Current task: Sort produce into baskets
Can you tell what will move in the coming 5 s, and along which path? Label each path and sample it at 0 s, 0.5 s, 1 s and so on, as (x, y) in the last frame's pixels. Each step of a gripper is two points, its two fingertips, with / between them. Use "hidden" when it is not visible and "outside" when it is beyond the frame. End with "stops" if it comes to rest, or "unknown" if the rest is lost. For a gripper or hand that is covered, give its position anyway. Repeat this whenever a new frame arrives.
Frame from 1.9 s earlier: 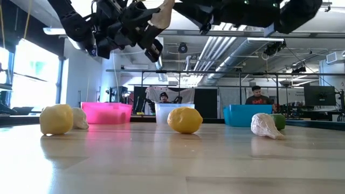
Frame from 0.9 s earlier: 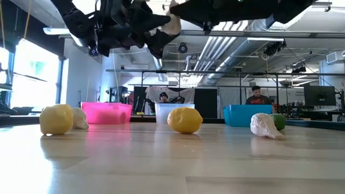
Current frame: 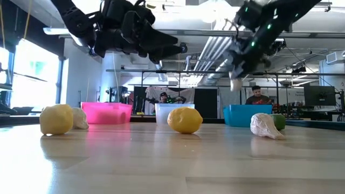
robot's left gripper: (182, 50)/(178, 41) (183, 50)/(179, 42) (183, 51)/(179, 42) (183, 50)/(179, 42) (183, 50)/(179, 41) (185, 43)/(179, 35) (186, 41)/(180, 33) (187, 47)/(185, 44) stops
robot's right gripper: (232, 79)/(232, 79) (235, 111)/(235, 111) (231, 114)/(236, 114) (227, 93)/(231, 93) (212, 85)/(212, 85) (225, 98)/(225, 98) (238, 98)/(238, 98) (248, 83)/(248, 83) (284, 75)/(284, 75) outside outside

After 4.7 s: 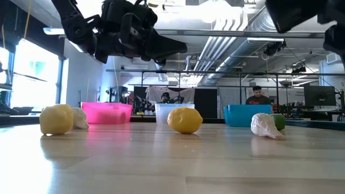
green lime: hidden hidden hidden hidden (299, 97) (205, 92) (189, 88) (181, 98) hidden hidden hidden
robot's left gripper: (186, 46)/(186, 46) (186, 43)/(186, 43) (186, 43)/(186, 43) (186, 42)/(186, 42) (167, 42)/(167, 42) (151, 52)/(151, 52) (149, 56)/(149, 56) (150, 59)/(150, 59) (150, 64)/(150, 64) (150, 66)/(150, 66) (149, 68)/(149, 68)
robot's right gripper: outside outside outside outside (279, 86)/(279, 87) (197, 86)/(200, 85) (183, 82)/(187, 82) (175, 92)/(178, 93) (179, 107)/(183, 106) (177, 100)/(183, 99) (173, 91)/(173, 91)

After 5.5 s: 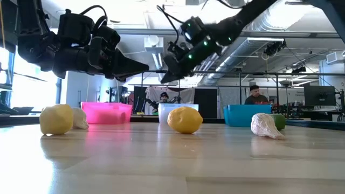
garlic bulb: (265, 126) (265, 126) (265, 126) (265, 126) (265, 126) (265, 126) (265, 126) (266, 125) (266, 125) (266, 124) (252, 107)
robot's left gripper: (149, 69)/(149, 69) (149, 71)/(149, 71) (149, 71)/(149, 71) (149, 72)/(149, 72) (149, 72)/(149, 72) (149, 73)/(149, 73) (150, 79)/(150, 79) (166, 84)/(166, 84) (167, 83)/(167, 83) (167, 83)/(167, 83) (168, 80)/(168, 80)
robot's right gripper: (161, 83)/(161, 83) (167, 79)/(167, 79) (169, 99)/(169, 99) (170, 106)/(170, 106) (166, 97)/(166, 97) (168, 91)/(168, 91) (195, 85)/(195, 85) (231, 75)/(231, 75) (251, 87)/(251, 95) (262, 131)/(261, 133) (249, 108)/(250, 111)

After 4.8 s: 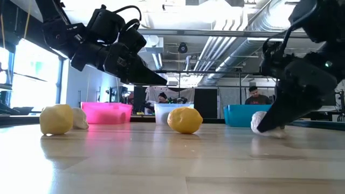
garlic bulb: (266, 124) (232, 81) hidden hidden hidden hidden hidden hidden hidden hidden hidden
yellow lemon: (185, 120) (185, 120) (185, 120) (185, 120) (185, 120) (185, 120) (185, 120) (185, 120) (182, 119) (178, 118) hidden
blue basket: (247, 115) (247, 115) (250, 115) (253, 115) stops
robot's left gripper: (167, 83)/(167, 83) (171, 72)/(171, 72) (171, 72)/(171, 72) (170, 70)/(170, 70) (171, 77)/(170, 77) (174, 80)/(171, 77) (178, 85)/(172, 78) (189, 112)/(182, 112) (190, 120)/(183, 122) (169, 93)/(168, 94) (131, 88)/(133, 89)
robot's right gripper: (261, 131)/(261, 132) (226, 85)/(229, 87) (238, 102)/(242, 102) (245, 111)/(252, 112) (243, 112)/(250, 113) (232, 100)/(241, 101) (217, 92)/(223, 94) (214, 87)/(221, 90) stops

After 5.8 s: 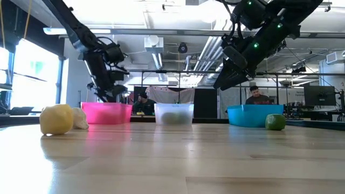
garlic bulb: (77, 119) (77, 119) (77, 119) (77, 119) (77, 119) (79, 118) (96, 100) (128, 59) (161, 18) (175, 4) (182, 13)
robot's left gripper: (111, 106)/(115, 107) (110, 105)/(115, 108) (126, 91)/(127, 92) (122, 85)/(122, 85) (85, 101)/(75, 102) (79, 118)/(64, 121) (102, 114)/(98, 114) (170, 39)/(168, 35) (176, 17)/(174, 12) (180, 7)/(178, 3) (180, 40)/(178, 33)
robot's right gripper: (215, 88)/(221, 90) (215, 88)/(221, 90) (216, 83)/(218, 83) (215, 82)/(215, 83) (215, 83)/(215, 83) (215, 84)/(215, 84) (214, 82)/(214, 82) (202, 27)/(202, 35) outside outside outside

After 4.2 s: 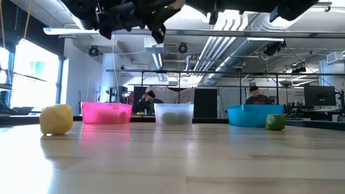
garlic bulb: (174, 2) (176, 7) (190, 19) (223, 52) (246, 79) hidden hidden hidden hidden hidden hidden
yellow lemon: (56, 119) (56, 119) (56, 119) (56, 119) (56, 119) (56, 119) (56, 119) (56, 119) (46, 120) stops
robot's left gripper: (179, 7)/(177, 2) (180, 11)/(178, 5) (179, 44)/(178, 37) (175, 53)/(172, 47) (172, 54)/(171, 52) (154, 79)/(154, 79) (142, 87)/(138, 86) (118, 96)/(107, 94) (83, 100)/(58, 97) (63, 106)/(31, 99) (60, 119)/(32, 116)
robot's right gripper: outside outside outside (216, 45)/(216, 45) (241, 86)/(241, 86) (249, 112)/(250, 112) (247, 113)/(253, 111) (222, 85)/(229, 85) (216, 77)/(221, 77) stops

